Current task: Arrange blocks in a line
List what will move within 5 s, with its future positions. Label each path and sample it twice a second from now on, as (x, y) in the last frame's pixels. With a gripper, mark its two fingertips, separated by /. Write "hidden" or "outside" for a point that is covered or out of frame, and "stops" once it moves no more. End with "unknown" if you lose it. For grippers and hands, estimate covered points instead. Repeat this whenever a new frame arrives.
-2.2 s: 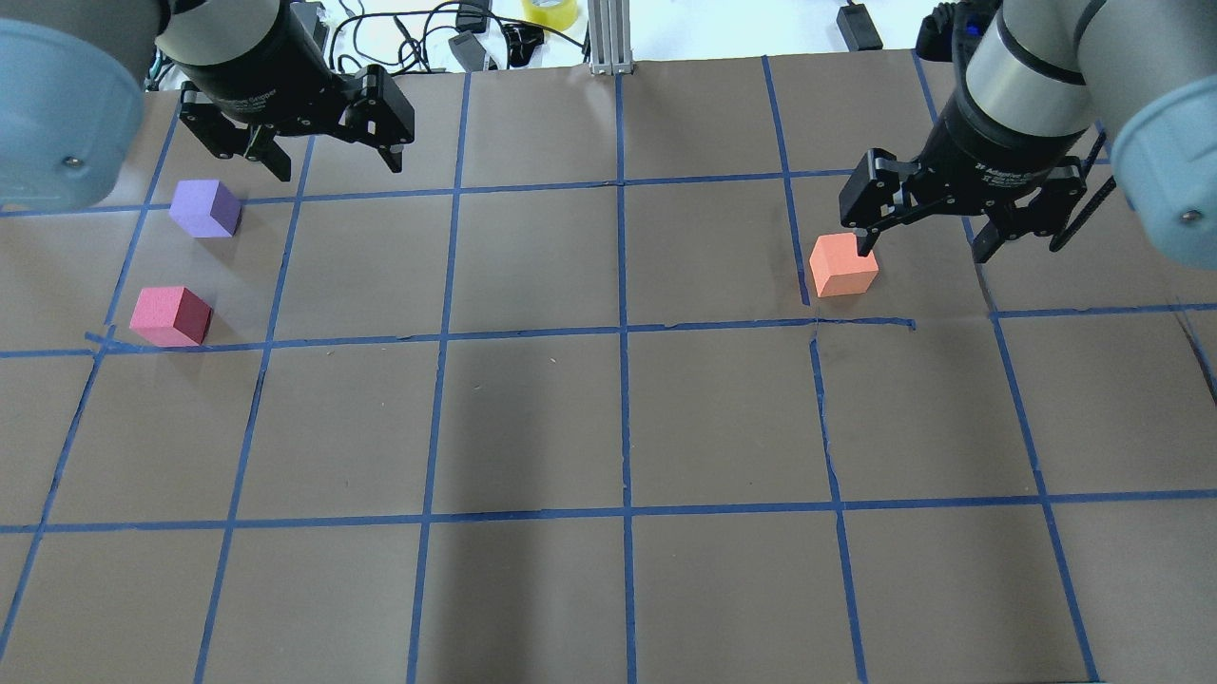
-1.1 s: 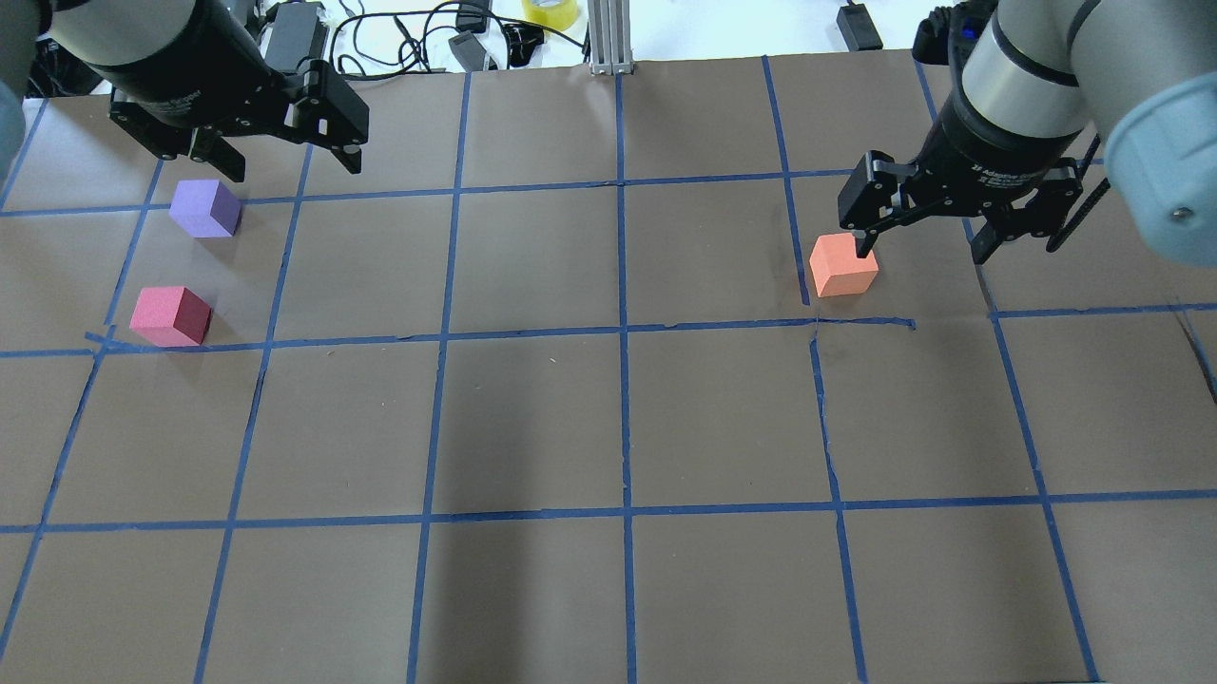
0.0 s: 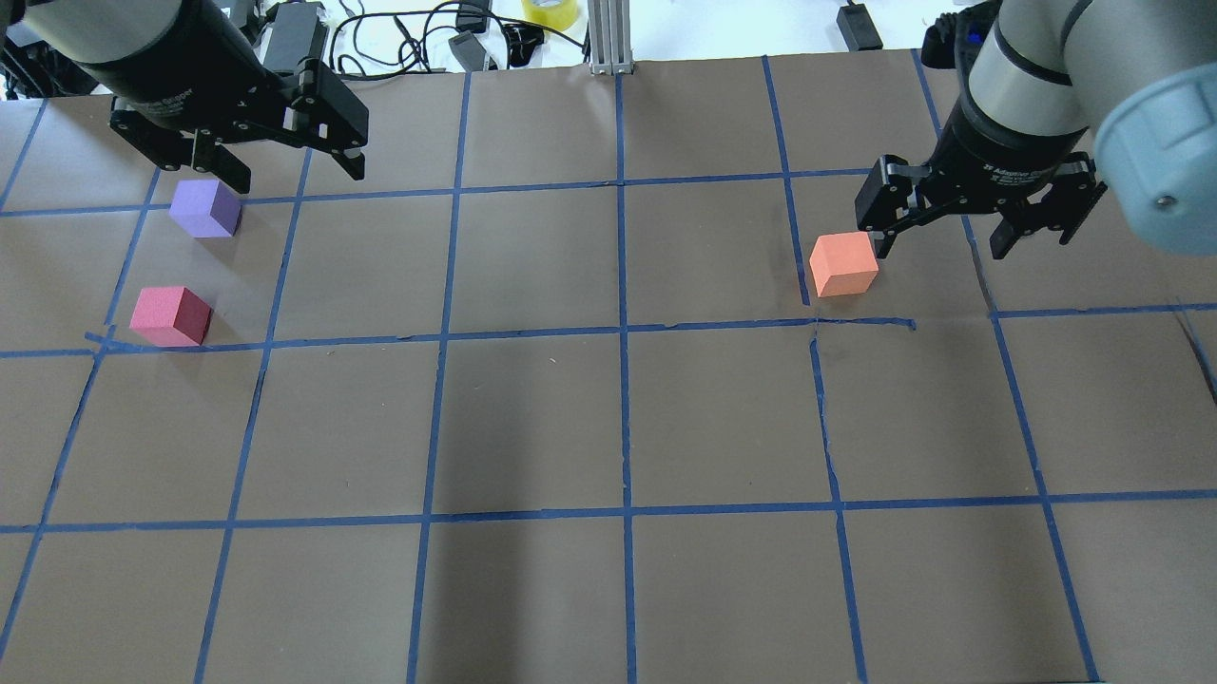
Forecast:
orange cube: (842, 264) (842, 264) (842, 264) (842, 264) (842, 264) (844, 265) (846, 266) (840, 249) (768, 238) (679, 229) (631, 238)
robot's right gripper: (883, 247)/(988, 248) (853, 238)/(941, 233) (840, 242)/(917, 238) (831, 253)/(903, 250) (825, 264)/(893, 262) (820, 270)/(887, 268) (818, 266)/(881, 264) (822, 253)/(864, 252) (761, 225)/(804, 226) (660, 228)/(703, 229) (606, 240)/(647, 239)

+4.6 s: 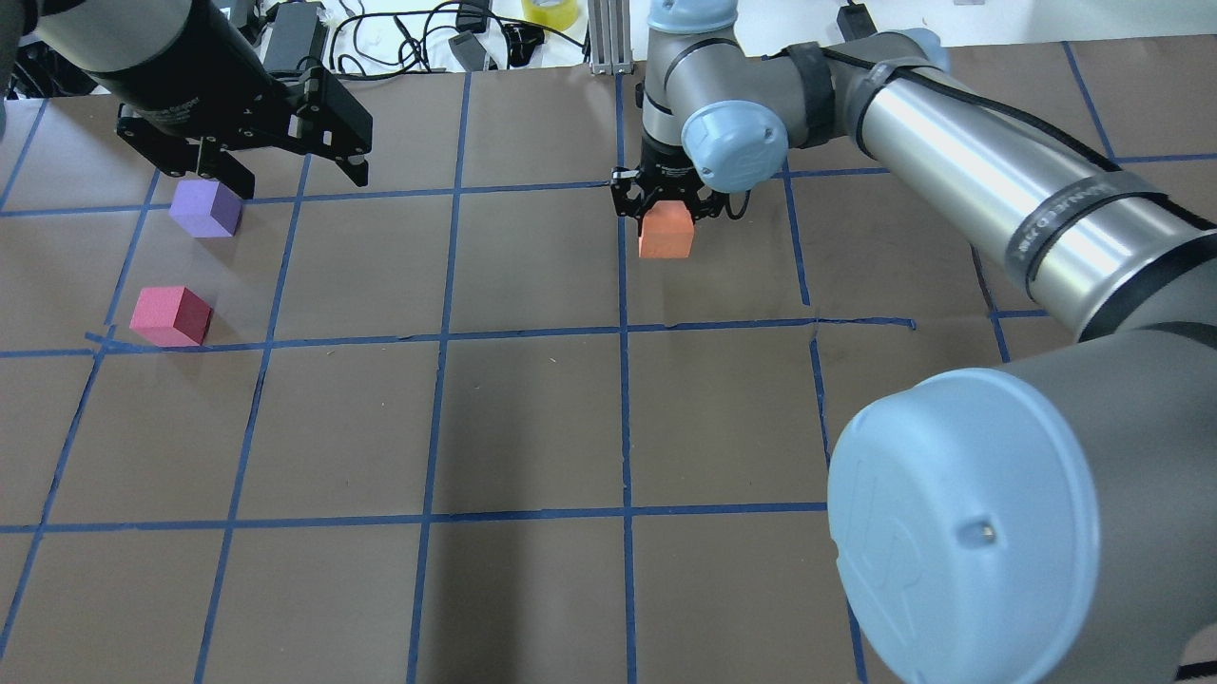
orange cube: (666, 228) (624, 240) (604, 255) (592, 260) stops
robot's left gripper: (258, 190)/(361, 177) (256, 191)/(360, 178) (256, 191)/(360, 178) (255, 193)/(359, 179) (254, 193)/(358, 180) (253, 193)/(357, 180) (272, 209)/(372, 196) (314, 264)/(403, 252) (356, 260)/(435, 251) (418, 229)/(492, 224) (503, 219)/(571, 211)
robot's right gripper: (647, 229)/(690, 230) (604, 242)/(645, 241) (589, 257)/(629, 257) (577, 265)/(617, 264) (562, 260)/(624, 258) (568, 226)/(634, 225) (634, 186)/(709, 182) (712, 177)/(800, 172) (775, 193)/(874, 184) (814, 214)/(914, 198) (877, 219)/(976, 208)

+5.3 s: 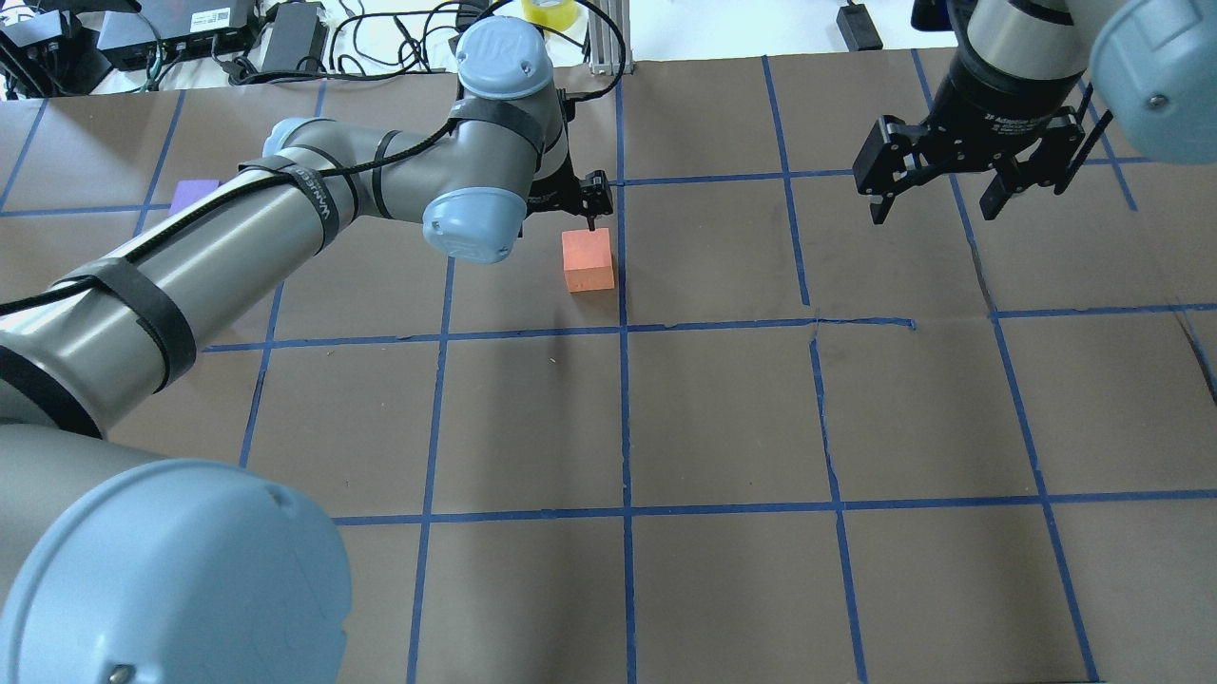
orange cube: (588, 260) (588, 260) (588, 260) (588, 260) (588, 260) (588, 260) (584, 258) (577, 246) (461, 226) (306, 221) (172, 235)
robot's left gripper: (523, 227)/(589, 220) (530, 215)/(598, 211) (540, 241)/(605, 238) (549, 254)/(613, 248) (553, 263)/(616, 256) (556, 263)/(614, 257) (567, 265)/(606, 261) (559, 247)/(598, 242) (452, 228)/(493, 223) (294, 219)/(336, 216) (147, 236)/(188, 236)
robot's right gripper: (881, 214)/(982, 211) (883, 207)/(990, 207) (858, 217)/(965, 212) (854, 220)/(960, 215) (855, 224)/(961, 218) stops

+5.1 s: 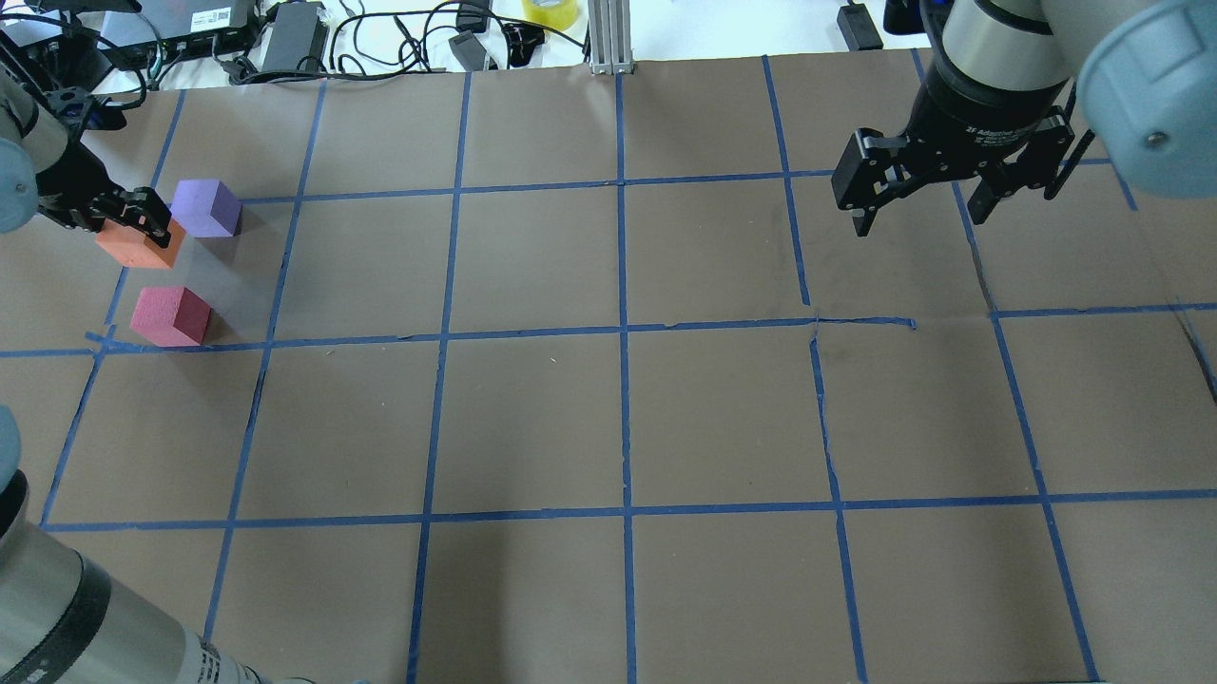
orange cube: (139, 239) (135, 241) (146, 237) (156, 238) (168, 243) (179, 250) (185, 254) stops
robot's left gripper: (126, 239)/(167, 240) (115, 244)/(155, 244) (131, 238)/(169, 236) (140, 237)/(178, 236) (152, 242)/(189, 241) (163, 252)/(199, 251) (173, 260)/(208, 258) (166, 259)/(213, 257) (156, 255)/(213, 253) (107, 226)/(173, 226) (7, 193)/(91, 194)

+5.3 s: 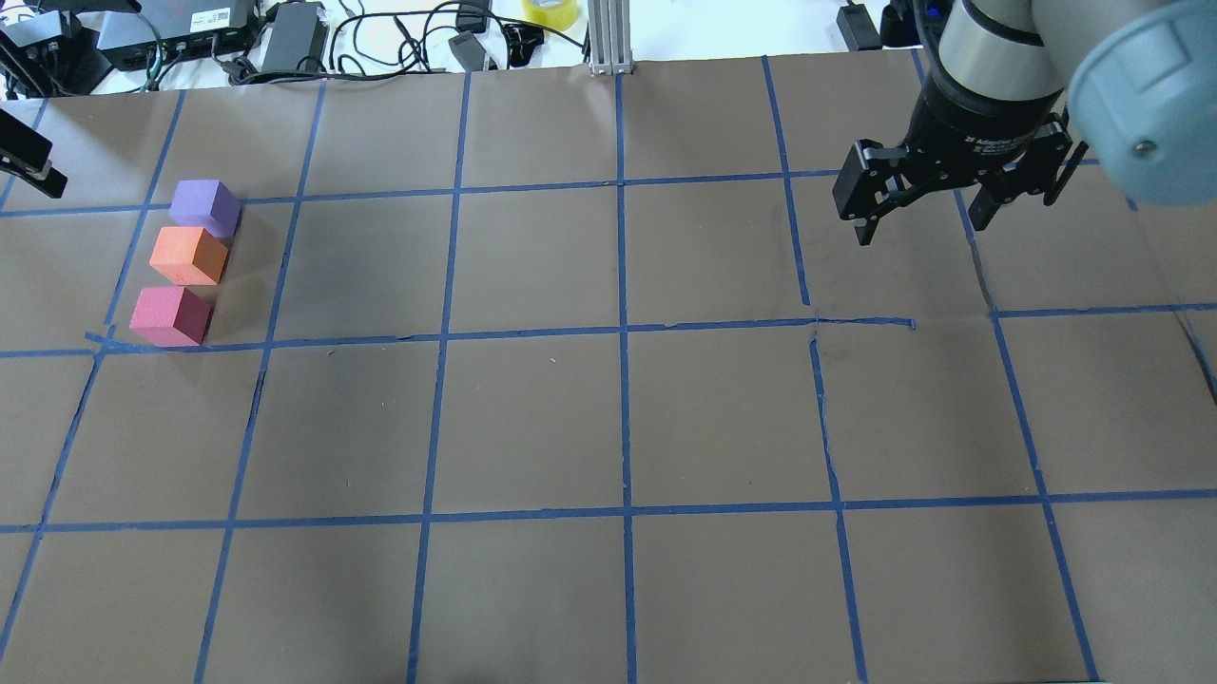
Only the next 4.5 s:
robot's left gripper: outside/(61, 189) (94, 161)/(191, 155) (268, 162)/(366, 149) (290, 167)/(392, 158) (299, 176)/(401, 167) (300, 188)/(401, 178) (304, 187)/(405, 178) (316, 179)/(416, 168) (322, 182)/(421, 171) (309, 174)/(409, 163)

